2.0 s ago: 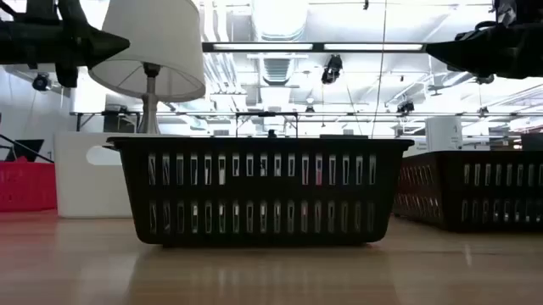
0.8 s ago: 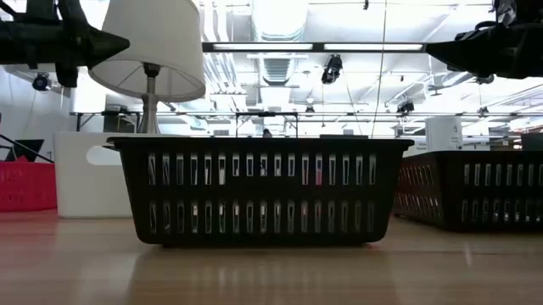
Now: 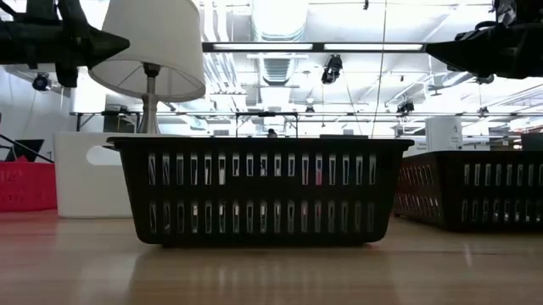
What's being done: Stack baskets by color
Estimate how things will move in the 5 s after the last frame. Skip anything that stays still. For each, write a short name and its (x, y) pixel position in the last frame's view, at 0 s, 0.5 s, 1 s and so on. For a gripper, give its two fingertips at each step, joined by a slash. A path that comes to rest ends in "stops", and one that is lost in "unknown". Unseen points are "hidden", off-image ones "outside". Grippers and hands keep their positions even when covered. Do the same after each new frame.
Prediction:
robot's left gripper: (131, 46)/(131, 45) (131, 46)/(131, 45) (131, 46)/(131, 45) (131, 46)/(131, 45) (131, 46)/(131, 45) (130, 43)/(130, 43) (134, 51)/(134, 51) (158, 21)/(158, 21) (206, 22)/(206, 22) (209, 60)/(209, 60) (77, 84)/(77, 84)
robot's right gripper: (429, 52)/(429, 52) (429, 52)/(429, 52) (429, 52)/(429, 52) (429, 52)/(429, 52) (429, 52)/(429, 52) (429, 49)/(429, 49) (431, 4)/(431, 4) outside outside outside outside

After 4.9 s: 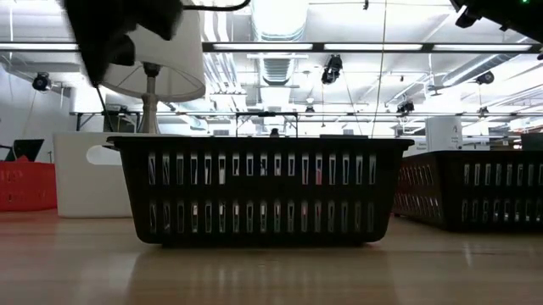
white plastic basket: (123, 175) (123, 175) (123, 175) (123, 175) (133, 175) (143, 175) (180, 139) (244, 60) (248, 75) (245, 104) (244, 125)
robot's left gripper: (90, 88)/(90, 87) (60, 78)/(60, 78) (71, 102)/(56, 99) (88, 138)/(50, 135) (103, 149)/(67, 149) (117, 168)/(87, 172) (129, 149)/(128, 149) (225, 42)/(225, 42) (274, 47)/(274, 47) (244, 98)/(244, 98) (248, 115)/(248, 115)

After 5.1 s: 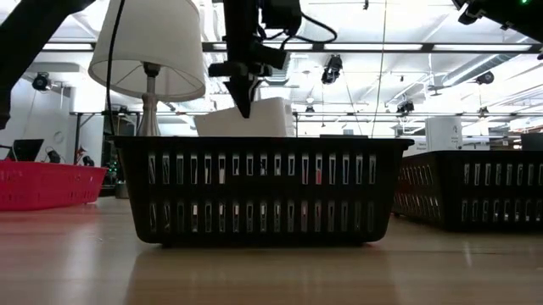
white plastic basket: (244, 130) (244, 145) (245, 148) (246, 149) (246, 150) (247, 151) (247, 151) (246, 147) (243, 132) (244, 136) (246, 151)
robot's left gripper: (247, 119)/(247, 119) (245, 138)/(245, 138) (247, 138)/(247, 138) (245, 139)/(245, 139) (247, 138)/(245, 139) (245, 119)/(241, 120) (255, 133)/(252, 134) (250, 134)/(250, 134) (240, 112)/(240, 112) (242, 127)/(242, 127) (242, 141)/(242, 141)

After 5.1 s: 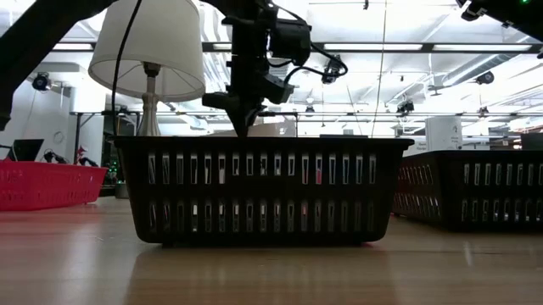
robot's left gripper: (243, 143)/(243, 143) (245, 145)/(244, 146) (247, 119)/(241, 121) (276, 57)/(273, 54) (260, 26)/(258, 24) (226, 20)/(223, 18) (214, 13)/(210, 11) (195, 16)/(190, 14) (185, 15)/(181, 11) (189, 20)/(185, 16) (190, 22)/(186, 18)
robot's right gripper: outside outside outside outside outside (340, 8)/(340, 8) (318, 31)/(318, 31) (351, 121)/(351, 121) (365, 135)/(374, 137) (371, 167)/(385, 165) (361, 192)/(370, 192)

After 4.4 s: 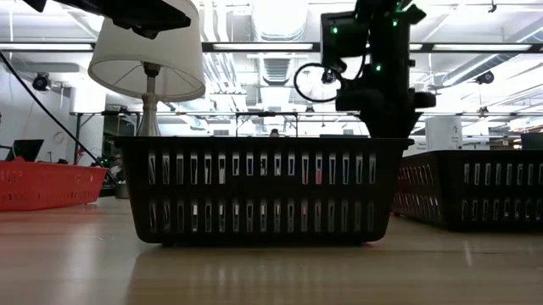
red slotted basket: (327, 183) (327, 183) (327, 183) (330, 129) (349, 134) (357, 151) (358, 157) hidden hidden hidden hidden
robot's left gripper: (189, 20)/(185, 16) (189, 21)/(185, 18) (191, 23)/(186, 20) (191, 26)/(187, 22) (191, 25)/(187, 22) (191, 25)/(187, 22) (192, 25)/(188, 21) (192, 24)/(188, 21) (192, 25)/(188, 21) (210, 63)/(207, 58) (236, 83)/(236, 76)
robot's right gripper: (372, 163)/(385, 162) (362, 190)/(373, 190) (355, 182)/(356, 182) (344, 122)/(344, 122) (368, 123)/(368, 123) (376, 138)/(376, 138) (377, 144)/(378, 144) (371, 142)/(380, 145) (368, 136)/(369, 136) (336, 94)/(336, 94) (333, 77)/(333, 77)

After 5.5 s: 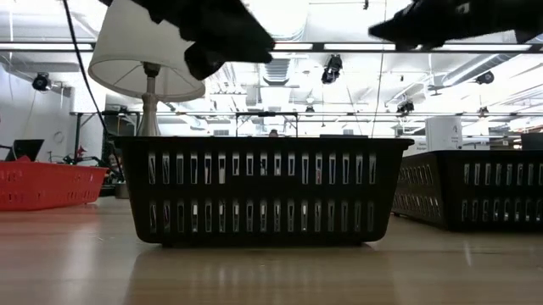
black slotted basket: (260, 190) (260, 190) (260, 190) (260, 190) (260, 190) (260, 190) (260, 190) (260, 190) (260, 190) (254, 187) (244, 184)
robot's left gripper: (272, 56)/(274, 45) (285, 15)/outside outside outside (218, 66)/(214, 53) outside outside outside stops
robot's right gripper: (373, 17)/(373, 18) (389, 1)/(389, 2) (398, 50)/(398, 50) (397, 53)/(397, 53) (362, 58)/(360, 61) (328, 45)/(321, 60) (280, 37)/(279, 58) (225, 98)/(232, 110) (222, 173)/(228, 174) (225, 180)/(225, 180) (237, 127)/(237, 127)

